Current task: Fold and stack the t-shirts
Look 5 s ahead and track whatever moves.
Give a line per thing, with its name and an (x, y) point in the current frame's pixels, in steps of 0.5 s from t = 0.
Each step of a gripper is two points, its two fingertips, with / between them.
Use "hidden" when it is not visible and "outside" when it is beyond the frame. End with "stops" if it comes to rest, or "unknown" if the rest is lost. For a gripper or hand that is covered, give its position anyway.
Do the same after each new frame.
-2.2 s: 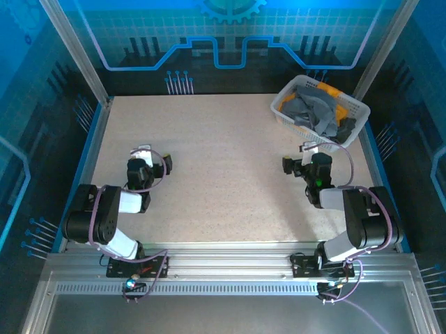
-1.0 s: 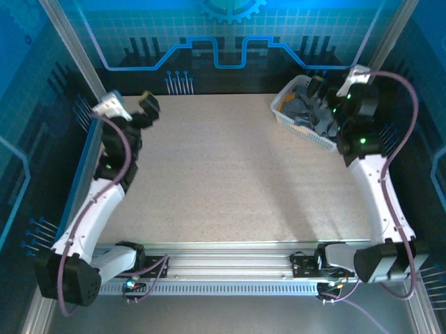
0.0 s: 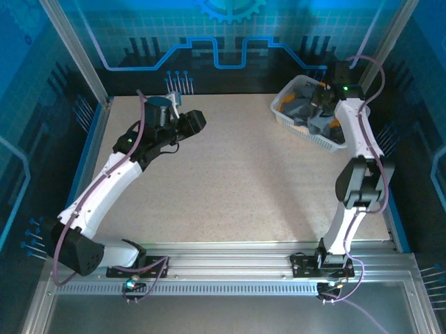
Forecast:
grey-blue t-shirt: (309, 109) (276, 107) (224, 149) (202, 173) (202, 173) (201, 169) (207, 156) (213, 159) (208, 167) (207, 166) (214, 148)
robot's left gripper: (193, 123)/(203, 118) (182, 123)/(193, 118) (147, 134)/(160, 125) (161, 187)/(174, 176) (184, 191)/(191, 183) (170, 162)/(170, 162) (147, 107)/(147, 107) (133, 182)/(140, 165) (146, 196)/(155, 181) (167, 212)/(171, 205) (163, 144)/(163, 144)
robot's right gripper: (321, 102)/(322, 102) (295, 57)/(297, 57) (185, 133)/(203, 130) (238, 166)/(253, 166) (237, 193)/(251, 196) (243, 186)/(244, 186) (279, 132)/(280, 133) (291, 179)/(291, 179) (295, 176)/(296, 176) (290, 180)/(290, 180) (289, 138)/(290, 138)

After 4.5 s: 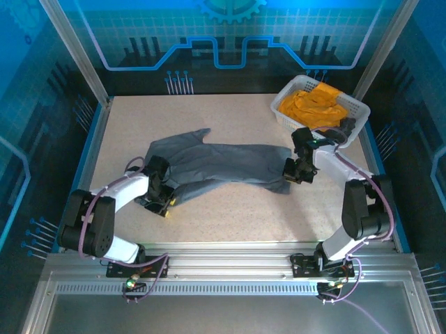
grey-blue t-shirt: (207, 166) (214, 148) (214, 137) (204, 154) (201, 165) (199, 169) (199, 169) (199, 169) (198, 170) (197, 170) (198, 147)
white plastic laundry basket: (320, 113) (320, 113) (320, 113) (320, 113) (321, 113) (328, 113) (337, 113) stops
robot's left gripper: (167, 212)/(172, 204) (163, 145)/(163, 145) (123, 113)/(123, 113) (109, 74)/(109, 74) (143, 116)/(149, 102) (148, 173)/(153, 163) (134, 196)/(143, 183) (130, 202)/(137, 191) (134, 195)/(134, 195) (135, 190)/(135, 189) (135, 185)/(135, 185)
robot's right gripper: (290, 180)/(290, 180) (289, 139)/(290, 139) (306, 109)/(306, 110) (302, 96)/(303, 96) (263, 122)/(273, 126) (260, 121)/(268, 123) (274, 112)/(282, 115) (270, 131)/(281, 137) (281, 172)/(292, 178) (279, 180)/(290, 185) (278, 178)/(278, 178)

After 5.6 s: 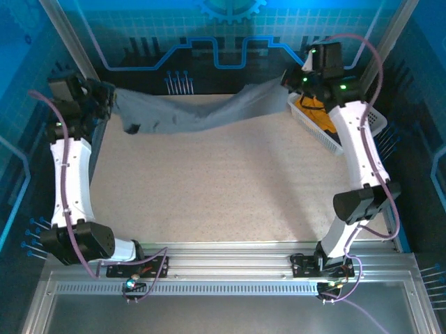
grey-blue t-shirt: (199, 111) (199, 119) (199, 126) (193, 108) (189, 91) (208, 135) (208, 137) (208, 139) (214, 149) (217, 155) (216, 155)
robot's left gripper: (112, 90)/(112, 89) (70, 60)/(70, 60) (93, 69)/(93, 68) (82, 24)/(82, 23) (94, 98)/(93, 93) (147, 188)/(151, 177) (172, 183)/(175, 178) (171, 187)/(173, 183) (154, 197)/(155, 193) (151, 201)/(153, 196) (152, 210)/(159, 200)
robot's right gripper: (285, 79)/(286, 79) (327, 61)/(327, 62) (288, 65)/(289, 65) (286, 34)/(286, 34) (319, 76)/(319, 76) (292, 158)/(303, 164) (282, 152)/(290, 155) (278, 142)/(285, 144) (278, 166)/(286, 167) (284, 186)/(292, 188) (282, 173)/(293, 176)

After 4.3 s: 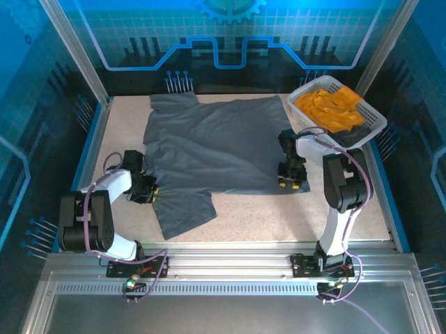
grey-blue t-shirt: (217, 154) (216, 155) (216, 155) (215, 156) (215, 157) (214, 158) (214, 159) (213, 160) (213, 160) (212, 161) (211, 165)
robot's left gripper: (153, 198)/(155, 194) (144, 202)/(149, 192) (156, 240)/(164, 230) (161, 243)/(167, 234) (162, 238)/(162, 238) (162, 230)/(162, 230) (158, 234)/(158, 234) (154, 234)/(154, 233) (153, 233)/(153, 233) (153, 233)/(153, 233) (145, 237)/(145, 237)
robot's right gripper: (285, 185)/(293, 187) (281, 177)/(292, 180) (289, 189)/(301, 193) (291, 191)/(303, 196) (294, 191)/(305, 195) (301, 195)/(309, 201) (303, 198)/(305, 199) (300, 196)/(311, 202) (297, 196)/(306, 200) (301, 196)/(305, 197) (300, 200)/(300, 200)

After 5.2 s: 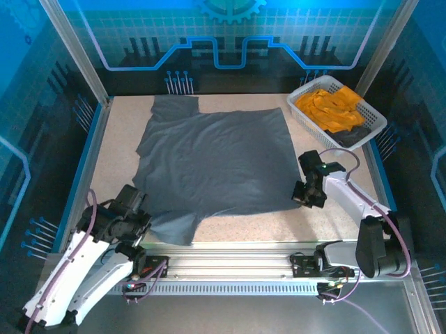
grey-blue t-shirt: (211, 167) (213, 160) (214, 154) (215, 147) (215, 147) (215, 147) (215, 147) (215, 147) (213, 156) (212, 167) (212, 169)
robot's left gripper: (146, 229)/(146, 229) (155, 169)/(155, 168) (156, 146)/(156, 146) (153, 141)/(154, 140) (152, 142)/(152, 142) (150, 142)/(150, 142) (145, 148)/(152, 137) (154, 182)/(156, 178) (150, 197)/(151, 194) (141, 212)/(144, 204) (165, 208)/(169, 195)
robot's right gripper: (301, 203)/(302, 203) (295, 173)/(295, 173) (291, 160)/(292, 160) (292, 159)/(293, 159) (292, 158)/(292, 158) (291, 156)/(291, 156) (288, 152)/(300, 158) (291, 169)/(297, 172) (289, 177)/(296, 180) (287, 192)/(299, 196) (252, 167)/(265, 172)

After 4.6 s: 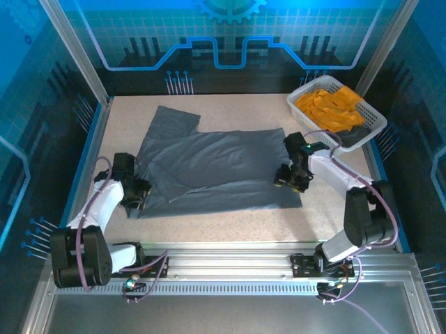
grey-blue t-shirt: (212, 169) (212, 169) (212, 169) (212, 169) (212, 169) (212, 169) (212, 170) (211, 172) (206, 182) stops
robot's left gripper: (143, 204)/(147, 194) (167, 207)/(170, 194) (171, 196)/(171, 196) (185, 167)/(185, 166) (196, 168)/(196, 168) (195, 164)/(197, 163) (167, 175)/(172, 170) (161, 200)/(163, 197) (152, 211)/(154, 208) (146, 170)/(151, 163) (152, 140)/(157, 133)
robot's right gripper: (279, 185)/(293, 189) (252, 167)/(265, 172) (253, 170)/(265, 174) (257, 167)/(269, 172) (258, 167)/(270, 172) (262, 171)/(273, 176) (275, 184)/(285, 189) (271, 201)/(281, 203) (270, 218)/(282, 220) (270, 166)/(283, 169) (273, 139)/(283, 143)

